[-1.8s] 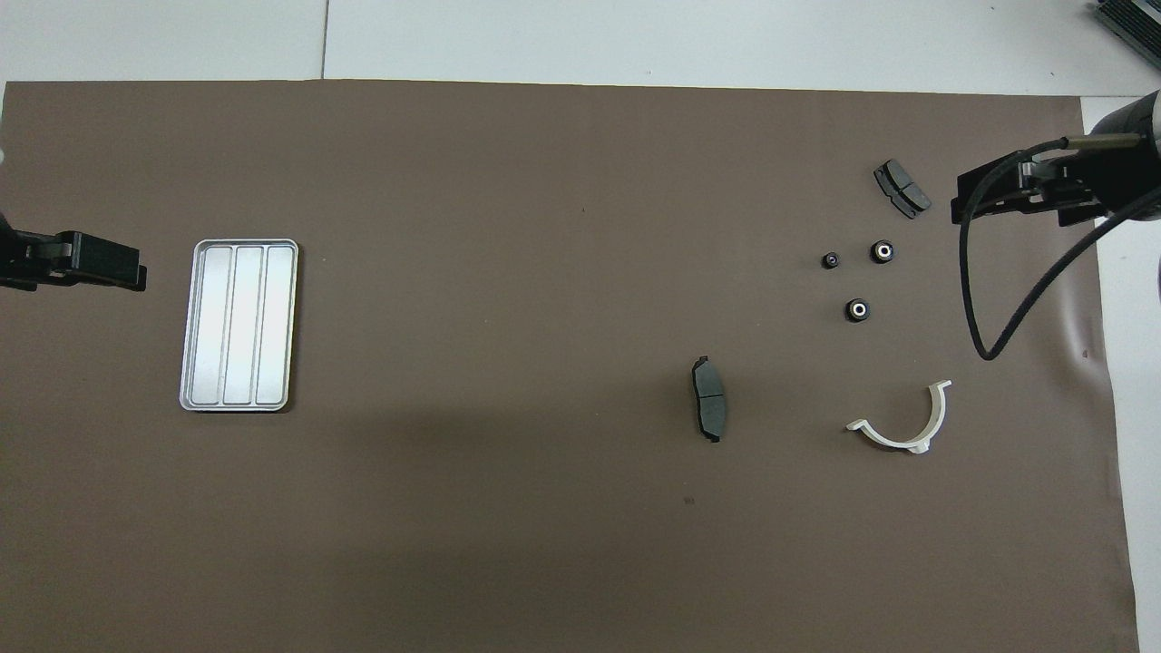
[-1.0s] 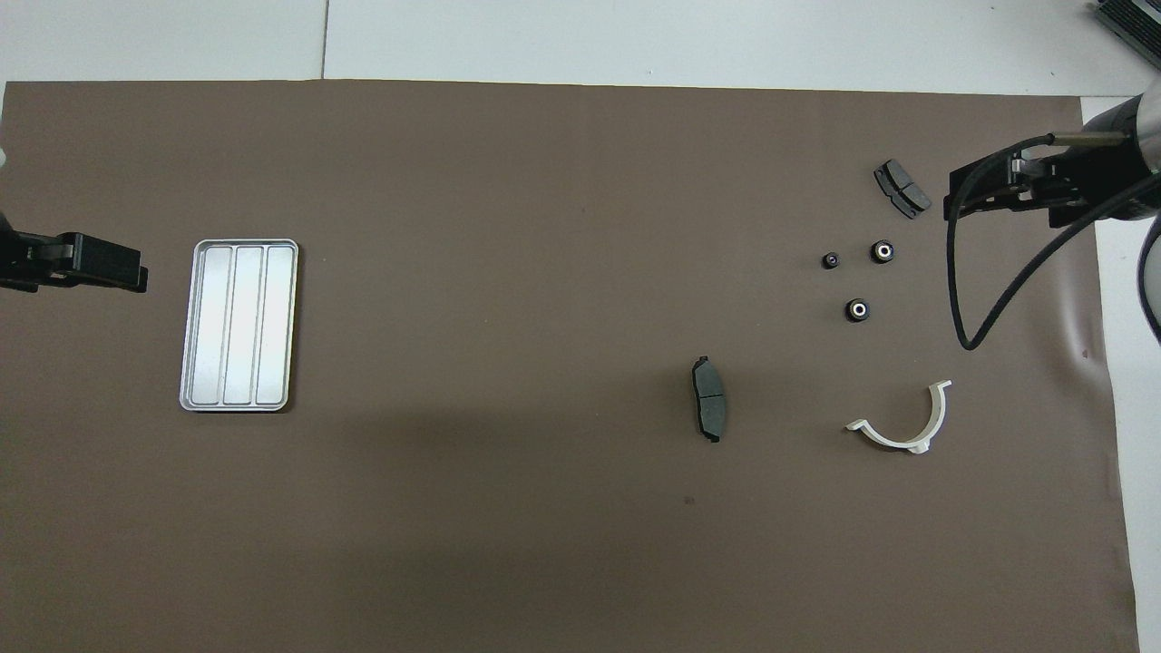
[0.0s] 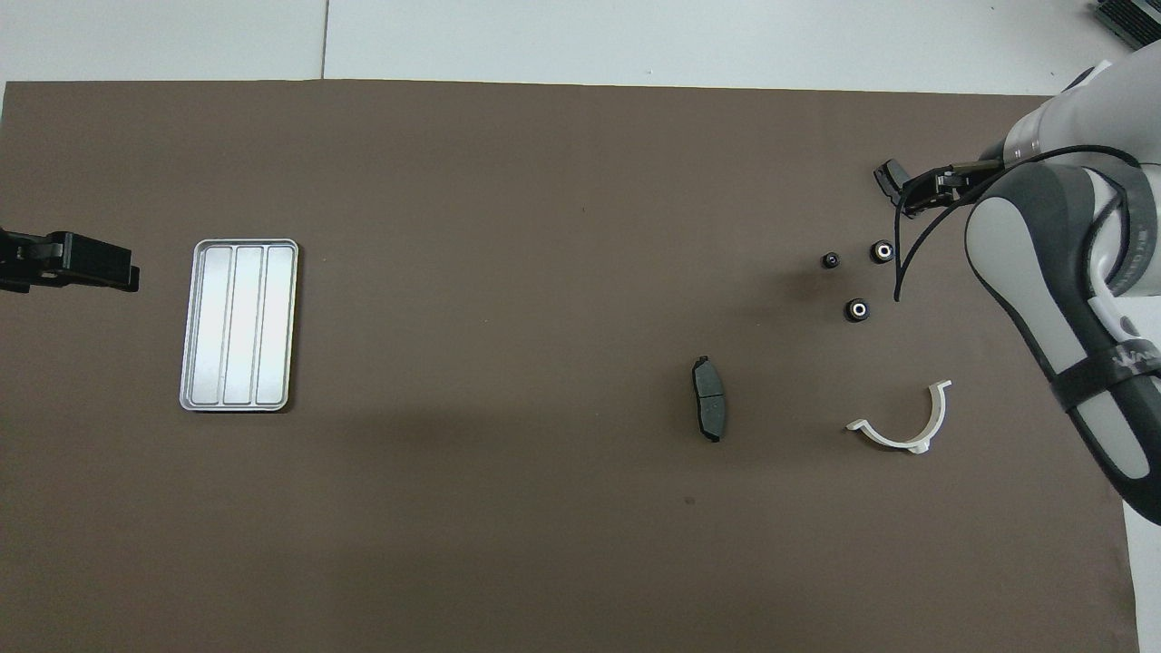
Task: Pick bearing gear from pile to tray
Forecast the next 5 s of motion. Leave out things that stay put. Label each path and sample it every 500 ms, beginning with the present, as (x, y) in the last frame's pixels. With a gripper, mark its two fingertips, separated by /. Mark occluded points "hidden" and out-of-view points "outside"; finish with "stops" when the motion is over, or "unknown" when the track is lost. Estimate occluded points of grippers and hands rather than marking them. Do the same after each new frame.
robot's right gripper: (986, 203)/(911, 205) (960, 223)/(894, 223) (939, 243)/(880, 243) (922, 250)/(869, 250) (909, 252)/(867, 252) (907, 252)/(868, 253) (898, 254)/(872, 254) (897, 254)/(875, 255) (859, 227)/(835, 229) (707, 242)/(682, 241) (576, 270)/(550, 267)

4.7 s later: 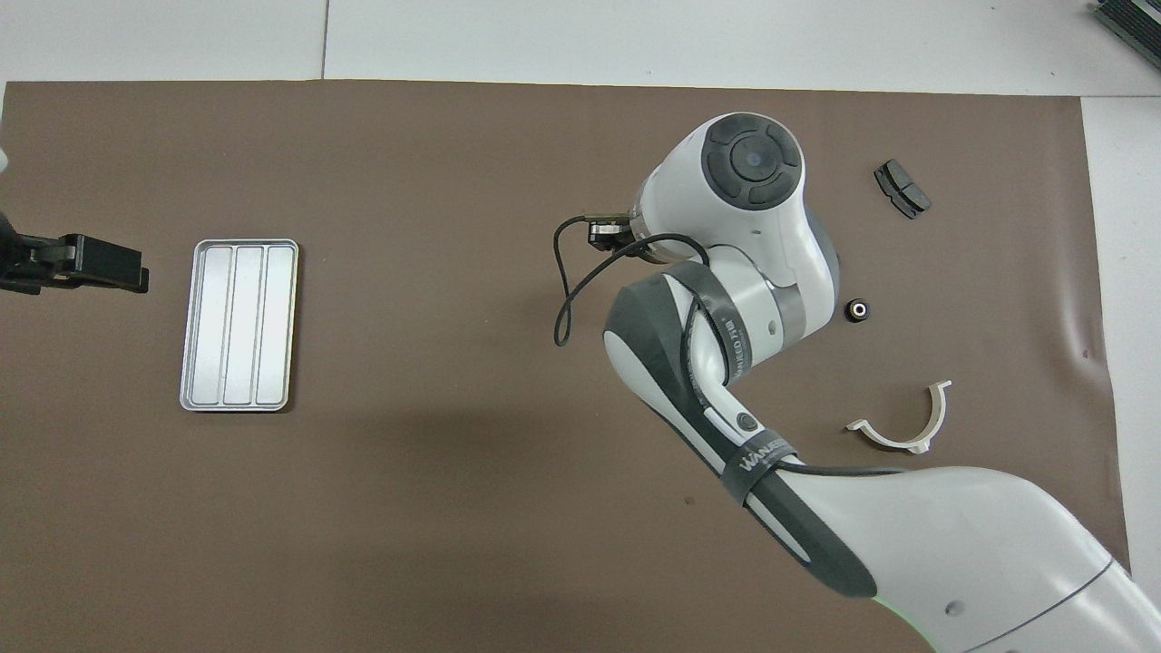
robot's left gripper: (134, 278)/(31, 280) (139, 268)/(37, 269) (143, 272)/(42, 274) (163, 258)/(62, 258) (281, 263)/(191, 264) (418, 298)/(340, 302) (509, 315)/(441, 322) (554, 341)/(491, 348) (547, 346)/(498, 348) (545, 345)/(500, 347) (529, 341)/(506, 342)
robot's right gripper: (643, 249)/(617, 247) (536, 292)/(510, 289) (525, 337)/(501, 335) (539, 348)/(508, 346) (568, 335)/(518, 332) (747, 233)/(693, 231) (879, 205)/(824, 204) (916, 240)/(866, 243) (886, 284)/(841, 287) (878, 308)/(837, 310) (875, 311)/(837, 313)

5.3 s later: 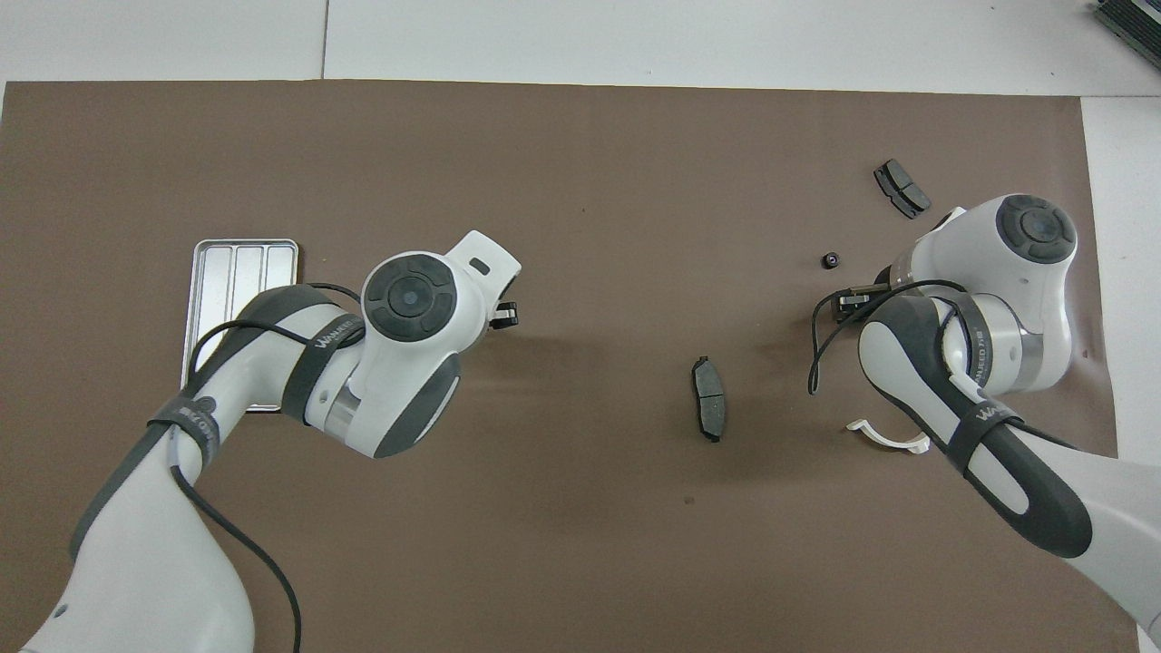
black bearing gear: (856, 310) (856, 310) (856, 310) (856, 310) hidden hidden hidden hidden (533, 328) stops
robot's left gripper: (481, 319)/(457, 323) (337, 288)/(313, 296) (243, 313)/(218, 318) (228, 334)/(194, 339) (230, 309)/(158, 313) (226, 275)/(139, 273) (166, 237)/(63, 236) (176, 248)/(76, 248) (179, 256)/(80, 256) (215, 250)/(120, 249) (413, 252)/(335, 253)
robot's right gripper: (875, 314)/(841, 315) (871, 323)/(847, 324) (868, 324)/(851, 324) (867, 324)/(851, 324) (851, 306)/(834, 307) (725, 286)/(707, 286) (600, 320)/(581, 318) (526, 344)/(509, 343) (544, 335)/(513, 332) (642, 283)/(596, 277) (810, 226)/(765, 227)

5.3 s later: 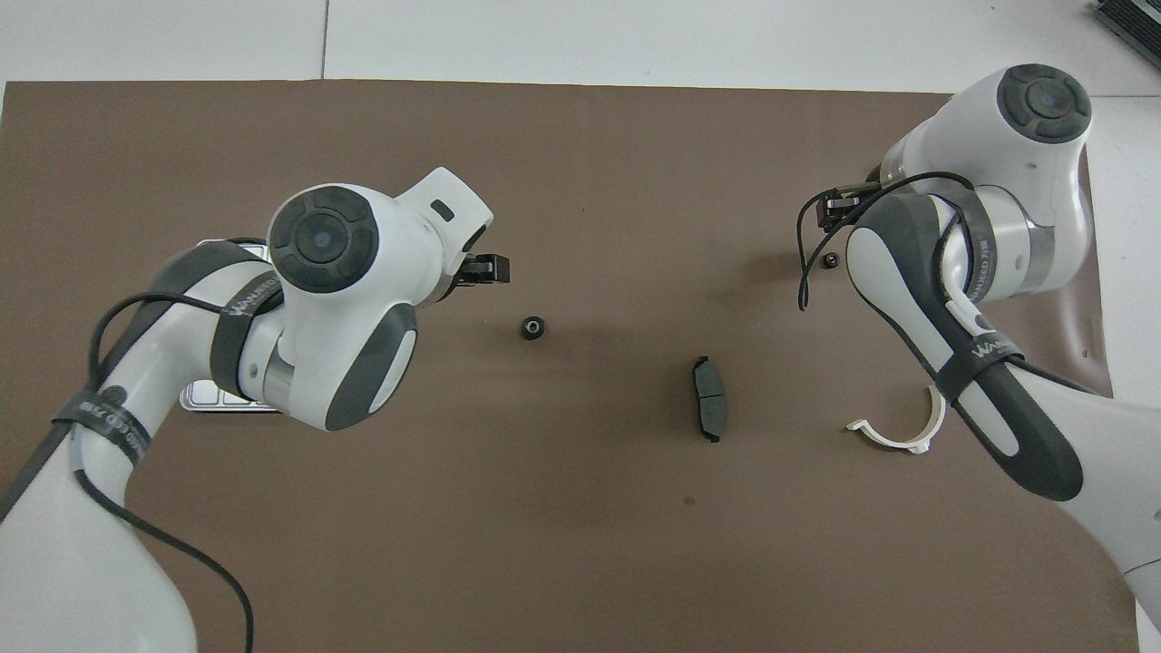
black bearing gear: (533, 328) (533, 328) hidden hidden hidden hidden hidden (254, 357) stops
robot's left gripper: (484, 269)/(412, 271) (546, 297)/(483, 297) (556, 325)/(506, 323) (533, 320)/(510, 319) (435, 285)/(411, 288) (318, 302)/(293, 308) (267, 337)/(244, 343) (274, 344)/(221, 357) (253, 307)/(180, 313) (199, 239)/(108, 239) (144, 222)/(40, 223)
robot's right gripper: (870, 221)/(828, 224) (885, 248)/(849, 252) (862, 252)/(828, 257) (847, 263)/(816, 266) (841, 264)/(824, 266) (840, 265)/(825, 266) (800, 266)/(784, 267) (657, 283)/(640, 283) (551, 314)/(534, 311) (544, 337)/(528, 335) (556, 336)/(520, 332)

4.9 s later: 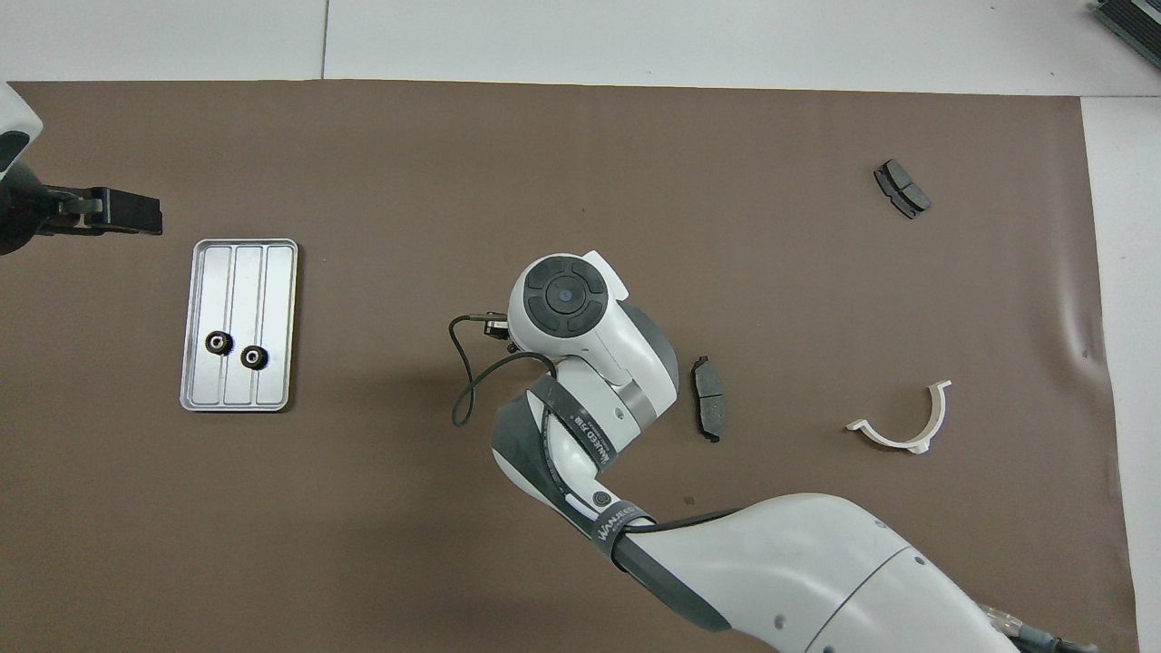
small black bearing gear: hidden (535, 337) (535, 337) (535, 337) (535, 337) hidden hidden hidden hidden (214, 276) (235, 292)
robot's left gripper: (148, 220)/(45, 221) (201, 230)/(102, 227) (406, 231)/(325, 230) (525, 279)/(456, 279) (558, 322)/(495, 321) (557, 340)/(515, 339) (540, 335)/(525, 335) (470, 290)/(454, 292) (308, 263)/(291, 266) (216, 272)/(199, 272) (234, 280)/(204, 279)
robot's right gripper: (555, 339)/(523, 335) (637, 289)/(590, 283) (860, 238)/(800, 238) (1106, 231)/(1036, 229) (1074, 263)/(1000, 258) (1093, 259)/(999, 255) (1039, 255)/(944, 253) stops

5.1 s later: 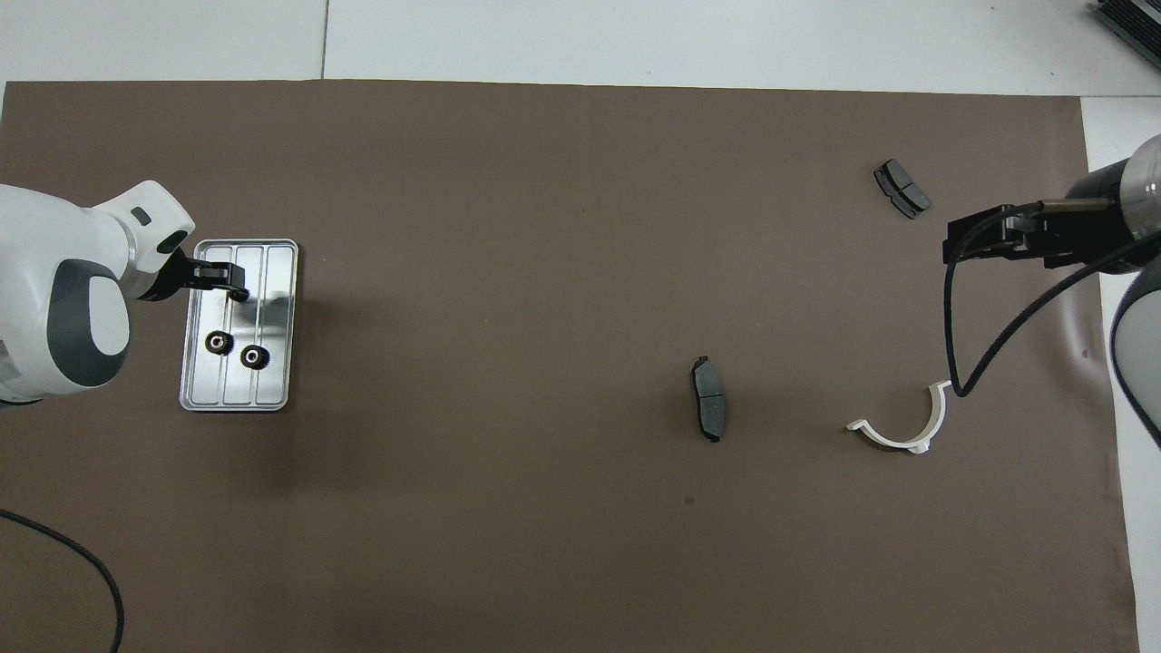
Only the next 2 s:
robot's left gripper: (235, 279)/(199, 278) (204, 251)/(131, 249) (93, 248)/outside (59, 248)/outside (63, 289)/outside

